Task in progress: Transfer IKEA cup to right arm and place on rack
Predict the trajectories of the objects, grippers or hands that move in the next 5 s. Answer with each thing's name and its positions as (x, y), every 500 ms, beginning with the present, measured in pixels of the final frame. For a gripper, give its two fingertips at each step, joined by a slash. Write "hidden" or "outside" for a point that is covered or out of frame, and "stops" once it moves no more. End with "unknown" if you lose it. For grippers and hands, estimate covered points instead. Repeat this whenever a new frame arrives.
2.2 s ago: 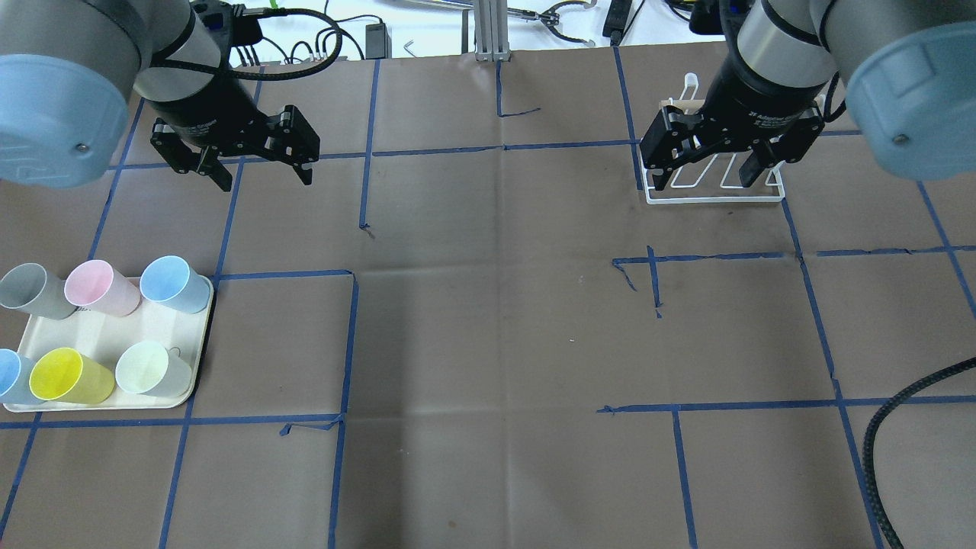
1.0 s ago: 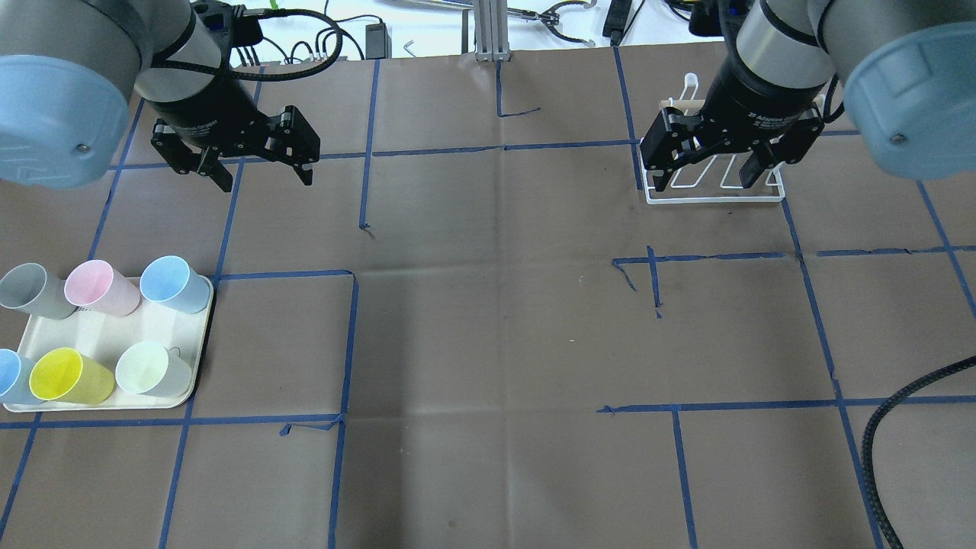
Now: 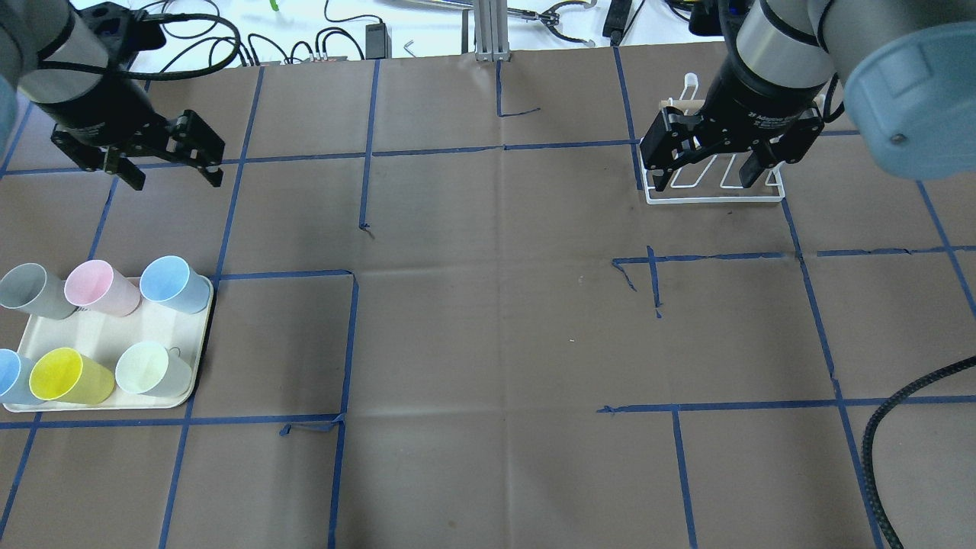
light blue cup: (177, 285) (177, 285) (177, 285) (177, 285) (177, 285) (177, 285) (176, 285) (162, 278) (131, 254) (134, 202) (206, 141)
robot's left gripper: (149, 185)/(220, 182) (75, 223)/(143, 220) (109, 253)/(171, 251) (147, 282)/(203, 280) (159, 285)/(213, 284) (158, 281)/(211, 282) (169, 281)/(201, 282) (180, 279)/(182, 279) (146, 245)/(147, 245) (130, 189)/(131, 190) (218, 120)/(219, 120)

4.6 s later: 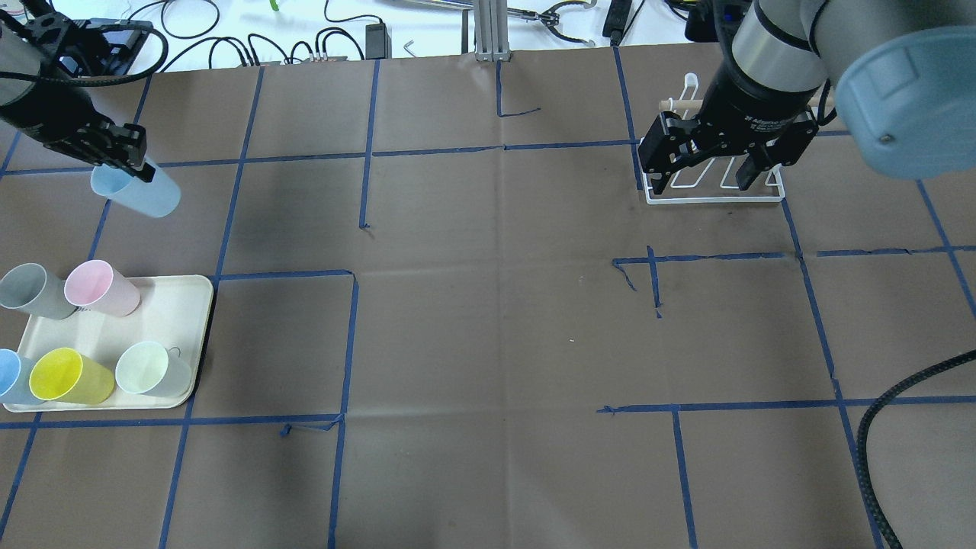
light blue cup: (136, 188) (231, 124) (326, 61) (393, 58) (445, 97) (467, 111) (476, 116) stops
robot's left gripper: (150, 174)/(151, 174) (239, 99)/(240, 99) (333, 43)/(334, 43) (391, 67)/(392, 68) (445, 114)/(446, 115) (466, 123)/(467, 124) (476, 132)/(477, 132) stops
robot's right gripper: (658, 188)/(735, 185) (653, 170)/(729, 168) (610, 103)/(682, 115) (576, 62)/(633, 103) (573, 55)/(600, 122) (585, 83)/(585, 158) (577, 99)/(577, 172) (537, 117)/(542, 188) (506, 102)/(514, 171) (497, 79)/(506, 149) (491, 81)/(501, 149)

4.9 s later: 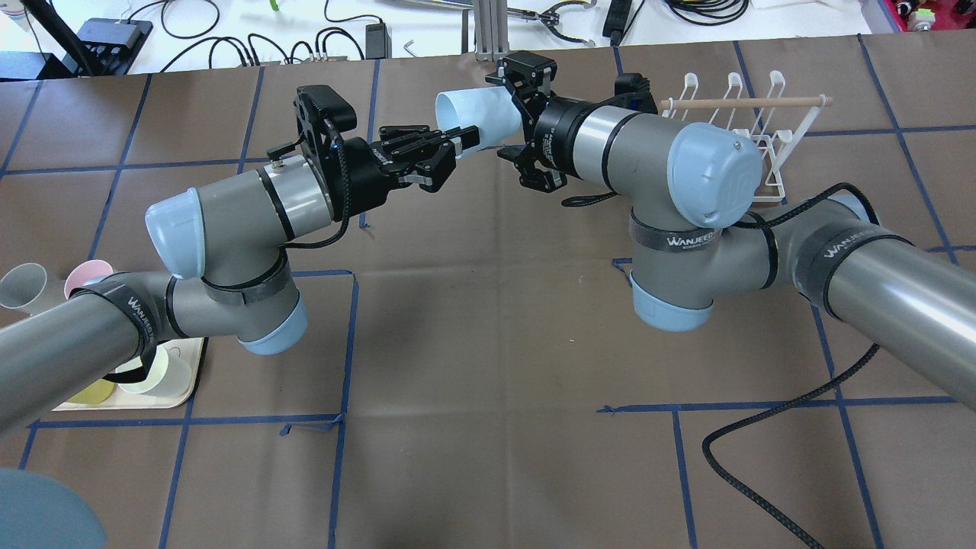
light blue cup: (479, 117) (478, 117) (477, 117) (476, 115) (484, 109) (503, 95) (551, 66) (616, 30) (683, 6) (699, 18) (699, 43)
robot's left gripper: (477, 131)/(478, 132) (477, 130)/(477, 131) (476, 130)/(477, 131) (475, 127)/(477, 129) (447, 116)/(478, 131) (400, 111)/(441, 123) (321, 111)/(368, 100) (284, 139)/(343, 118) (255, 188)/(325, 173) (245, 187)/(317, 180) (235, 186)/(309, 181)
robot's right gripper: (493, 80)/(503, 148) (485, 83)/(496, 151) (490, 82)/(498, 138) (487, 84)/(495, 132) (488, 83)/(495, 132) (501, 69)/(507, 117) (571, 34)/(580, 79) outside/(644, 19) outside outside (689, 17)/(727, 18)

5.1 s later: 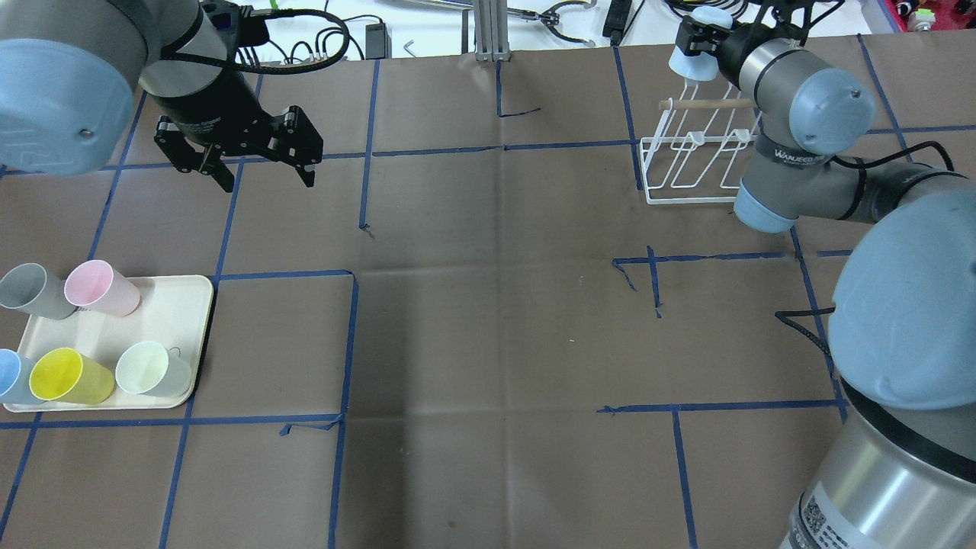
light blue cup: (698, 47) (693, 73) (690, 84) (687, 94) (685, 101) (685, 101) hidden (685, 101) stops
robot's right gripper: (688, 22)/(726, 23) (682, 43)/(724, 45) (681, 44)/(734, 47) (680, 37)/(734, 40) (662, 23)/(717, 25) (614, 9)/(668, 22) (564, 18)/(603, 58) (547, 33)/(564, 94) (542, 35)/(552, 100) stops

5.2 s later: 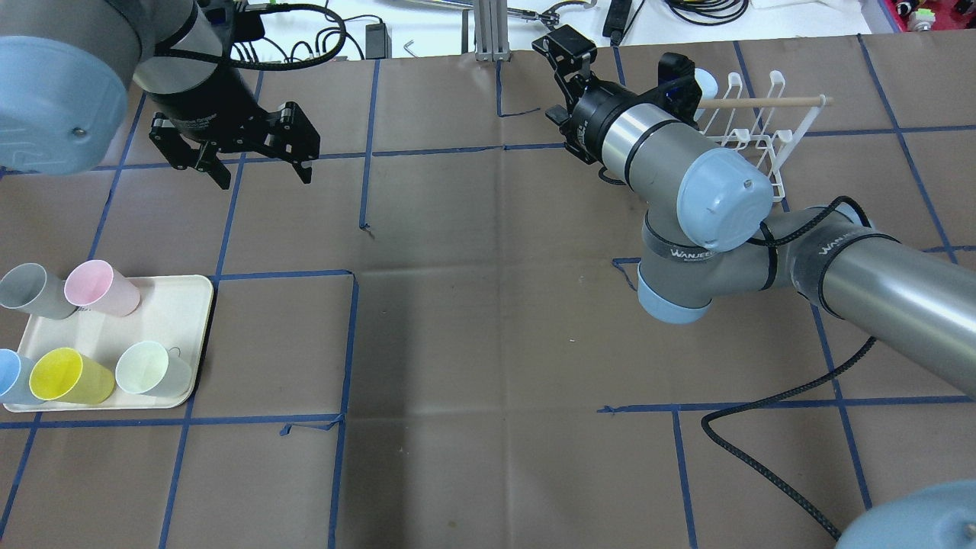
robot's left gripper: (231, 183)/(305, 177) (231, 183)/(305, 177) (231, 183)/(305, 177) (231, 183)/(305, 177) (230, 184)/(305, 178) (231, 184)/(305, 178) (230, 184)/(304, 179) (231, 184)/(305, 179) (218, 200)/(291, 197) (170, 219)/(241, 220) (102, 258)/(167, 262)

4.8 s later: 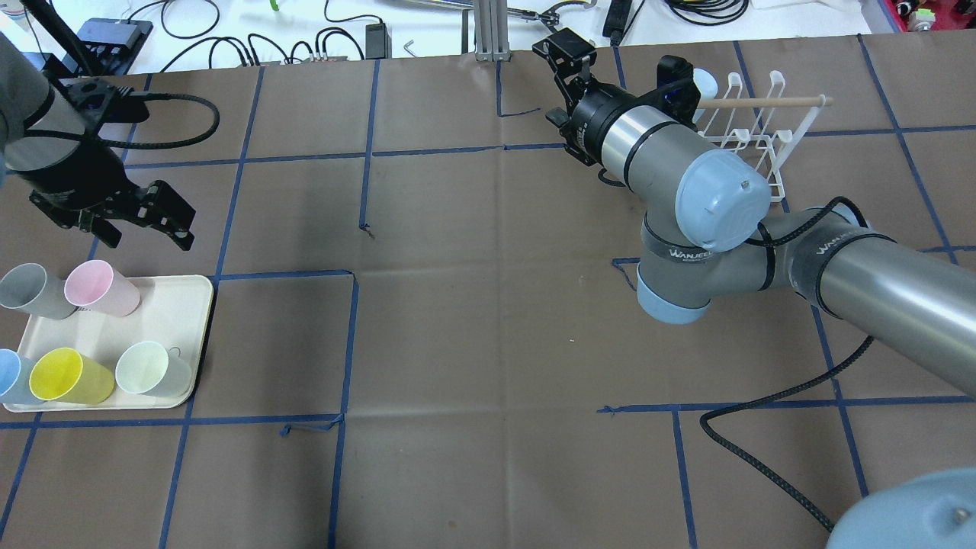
pale green cup: (152, 371) (152, 371) (152, 371) (152, 371) (152, 371) (152, 372) (146, 371) (116, 353) (90, 254) (158, 146) (280, 65)
robot's left gripper: (122, 241)/(190, 243) (105, 284)/(167, 288) (120, 330)/(179, 330) (129, 352)/(187, 351) (140, 366)/(196, 364) (156, 377)/(202, 376) (169, 373)/(175, 373) (137, 356)/(139, 356) (92, 253)/(94, 254) (164, 144)/(166, 145) (281, 60)/(283, 60)

